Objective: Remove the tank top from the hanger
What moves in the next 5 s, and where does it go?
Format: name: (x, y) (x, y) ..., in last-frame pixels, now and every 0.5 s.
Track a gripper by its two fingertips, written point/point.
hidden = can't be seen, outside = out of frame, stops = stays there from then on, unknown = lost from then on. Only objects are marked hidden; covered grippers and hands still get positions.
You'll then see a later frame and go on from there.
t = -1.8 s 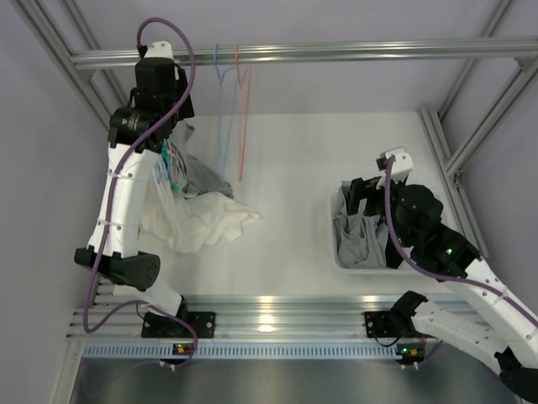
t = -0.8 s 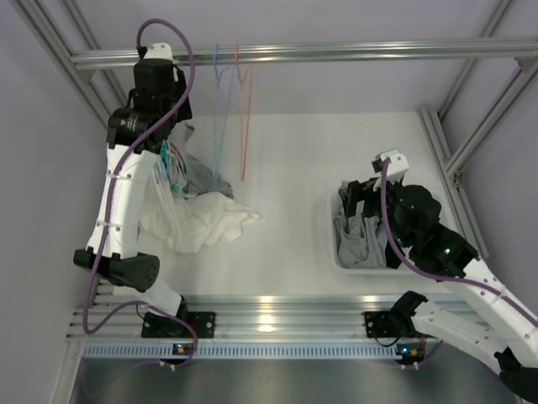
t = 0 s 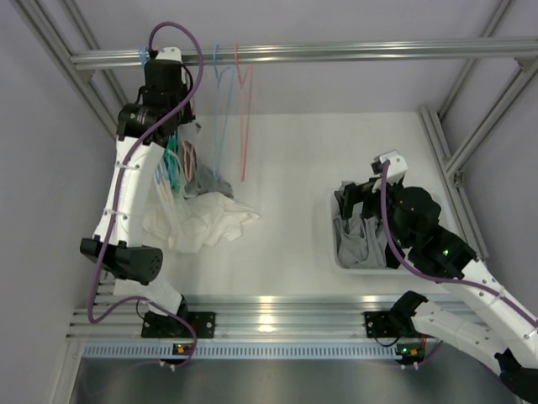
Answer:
gray tank top: (198, 167) (202, 157) (203, 162) (205, 160) (204, 166) (207, 187) (206, 208) (206, 210) (218, 215) (225, 226) (227, 229)
pink wire hanger: (182, 123) (177, 121) (182, 129) (189, 122) (187, 140) (191, 182) (192, 216) (190, 222) (214, 239) (229, 256) (229, 257)
robot's left gripper: (179, 111)/(179, 111) (176, 112)/(176, 112) (180, 121)/(180, 121) (184, 108)/(185, 108) (179, 131)/(179, 131) (182, 177)/(182, 177) (181, 220)/(182, 220) (177, 225)/(178, 225) (203, 235)/(203, 235) (222, 256)/(223, 256) (225, 258)/(225, 258)
robot's right gripper: (336, 191)/(369, 178) (333, 191)/(365, 177) (329, 188)/(360, 173) (328, 189)/(359, 174) (322, 194)/(350, 177) (304, 203)/(325, 180) (293, 204)/(311, 181) (292, 203)/(310, 181) (292, 203)/(310, 181) (277, 221)/(293, 205) (270, 228)/(284, 217)

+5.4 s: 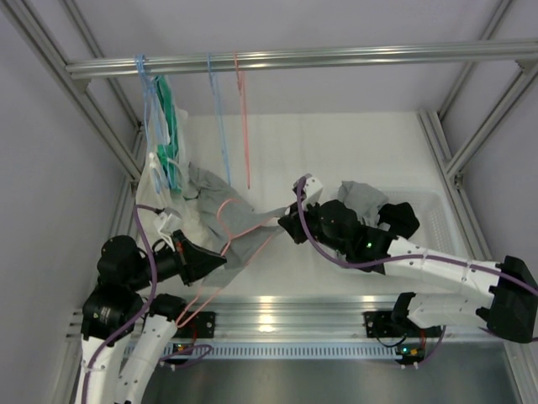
gray tank top: (228, 229) (255, 209) (256, 234) (254, 250) (256, 256) stops
pink wire hanger: (229, 257) (230, 242) (229, 211) (216, 142) (154, 159) (172, 138) (194, 116) (221, 109) (232, 118) stops
blue wire hanger: (220, 118) (223, 118) (220, 118) (220, 118) (222, 118) (222, 118) (222, 118) (231, 118) (244, 118) (241, 118) (239, 118)
robot's left gripper: (226, 257)/(226, 258) (220, 256)/(220, 257) (201, 235)/(202, 236) (205, 158)/(205, 159) (145, 189)/(146, 189) (176, 168)/(176, 168) (191, 109)/(191, 109) (229, 112)/(229, 112) (230, 116)/(232, 116) (186, 134)/(219, 132) (158, 193)/(191, 191)
robot's right gripper: (279, 220)/(280, 219) (330, 163)/(331, 163) (315, 166)/(316, 165) (272, 229)/(272, 228) (281, 239)/(292, 227) (276, 245)/(297, 223) (279, 244)/(300, 222) (282, 244)/(303, 222) (277, 245)/(298, 223) (263, 251)/(284, 232) (245, 265)/(266, 244)

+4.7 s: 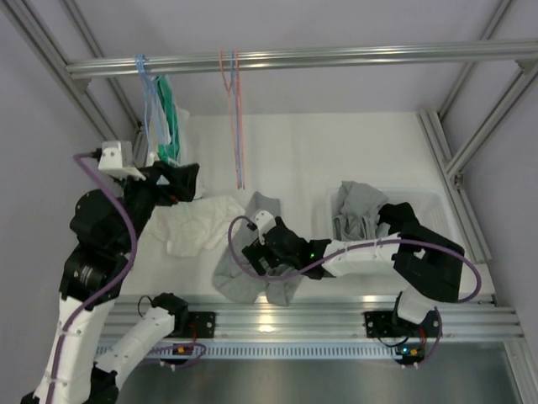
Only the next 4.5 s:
gray tank top: (258, 258) (254, 256) (270, 253) (293, 207) (360, 178) (374, 218) (370, 226) (372, 227) stops
robot's left gripper: (163, 165)/(196, 164) (155, 212)/(187, 208) (153, 213)/(185, 208) (150, 214)/(182, 208) (150, 214)/(183, 208) (151, 214)/(183, 210) (151, 215)/(183, 211) (150, 215)/(182, 211) (153, 208)/(186, 201) (137, 197)/(172, 186)
robot's right gripper: (251, 261)/(271, 240) (239, 264)/(260, 245) (268, 251)/(269, 250) (296, 188)/(297, 187) (381, 152)/(382, 152) (389, 199)/(390, 200) (387, 226)/(388, 227) (389, 205)/(407, 221) (399, 171)/(437, 181) (436, 197)/(483, 204)

